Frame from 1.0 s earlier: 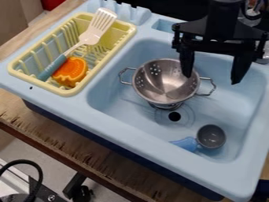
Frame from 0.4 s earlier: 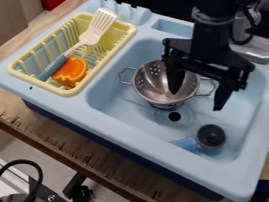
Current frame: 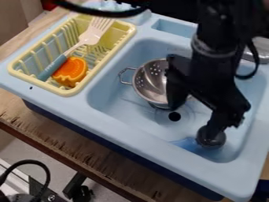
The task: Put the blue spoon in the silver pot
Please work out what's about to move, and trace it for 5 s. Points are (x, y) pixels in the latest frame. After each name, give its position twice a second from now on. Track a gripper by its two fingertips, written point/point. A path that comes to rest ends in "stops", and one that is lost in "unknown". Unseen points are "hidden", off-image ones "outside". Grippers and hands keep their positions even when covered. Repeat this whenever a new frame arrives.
blue-handled gray spoon: (199, 139) (199, 139) (199, 139) (199, 139) (198, 138) (196, 136) (181, 112) (163, 82) (154, 67) (158, 74) (162, 82)
black robot gripper: (173, 110)/(208, 140) (173, 133)/(210, 160) (165, 135)/(199, 161) (162, 138)/(193, 160) (164, 141)/(190, 158) (170, 143)/(188, 155) (159, 121)/(176, 130) (145, 93)/(162, 99) (137, 77)/(157, 82) (138, 77)/(164, 84) (140, 78)/(171, 87)

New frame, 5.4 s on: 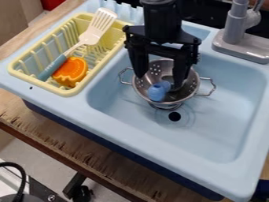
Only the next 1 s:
black robot gripper: (141, 78)/(177, 89) (160, 74)/(197, 88) (148, 64)/(183, 75)

